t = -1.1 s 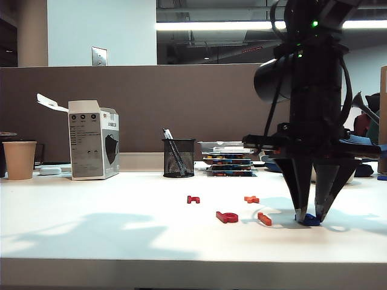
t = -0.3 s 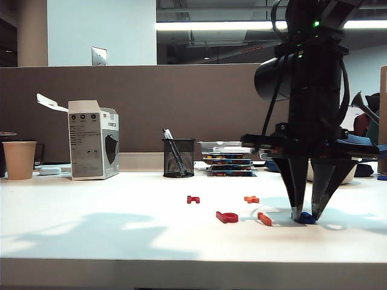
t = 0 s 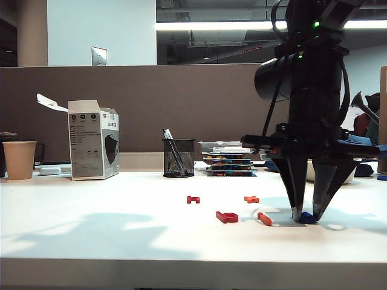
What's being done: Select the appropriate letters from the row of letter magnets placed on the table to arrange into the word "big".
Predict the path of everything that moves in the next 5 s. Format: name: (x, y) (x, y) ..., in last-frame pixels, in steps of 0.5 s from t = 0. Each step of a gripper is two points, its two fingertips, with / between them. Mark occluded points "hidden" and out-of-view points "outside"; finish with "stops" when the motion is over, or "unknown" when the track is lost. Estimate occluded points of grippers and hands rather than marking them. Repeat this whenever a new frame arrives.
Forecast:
robot's right gripper: (296, 217)/(315, 219) (289, 209)/(315, 211) (279, 162)/(303, 165) (309, 77)/(310, 77) outside outside outside outside outside outside outside

